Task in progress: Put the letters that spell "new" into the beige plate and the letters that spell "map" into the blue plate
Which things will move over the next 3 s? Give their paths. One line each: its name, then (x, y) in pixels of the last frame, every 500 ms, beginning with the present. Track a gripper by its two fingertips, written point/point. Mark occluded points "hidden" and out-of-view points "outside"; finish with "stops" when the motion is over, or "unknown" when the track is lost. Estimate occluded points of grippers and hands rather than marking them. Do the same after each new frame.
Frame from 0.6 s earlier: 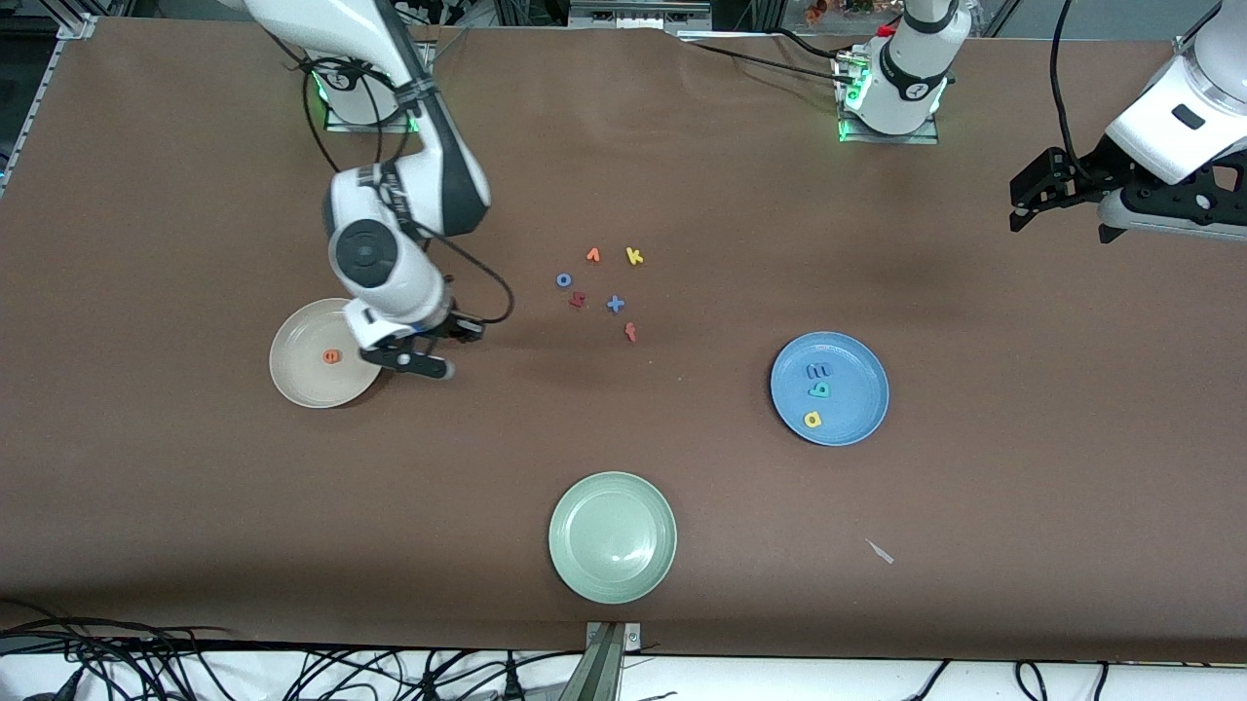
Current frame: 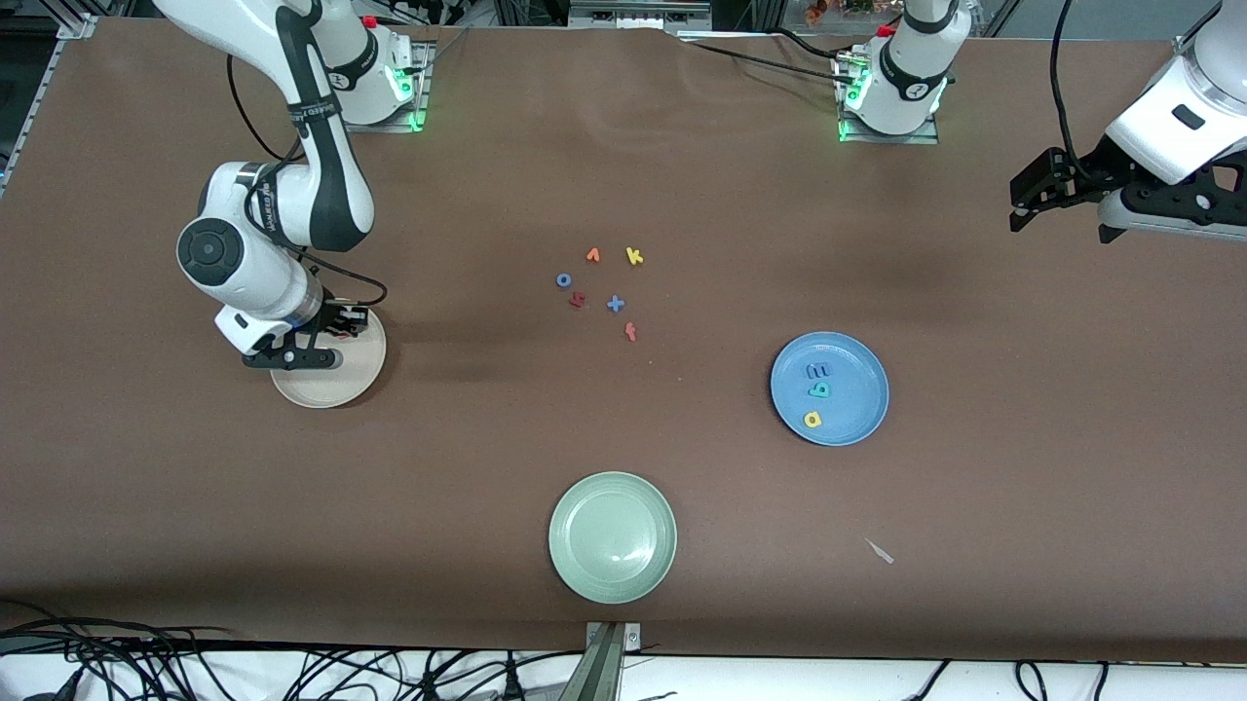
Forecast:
robot's right gripper: (337, 332)/(353, 332) (318, 339)/(335, 340) (307, 356)/(356, 362) (318, 348)/(372, 350) (282, 332)/(343, 325) (208, 283)/(277, 273) (143, 239)/(218, 233)

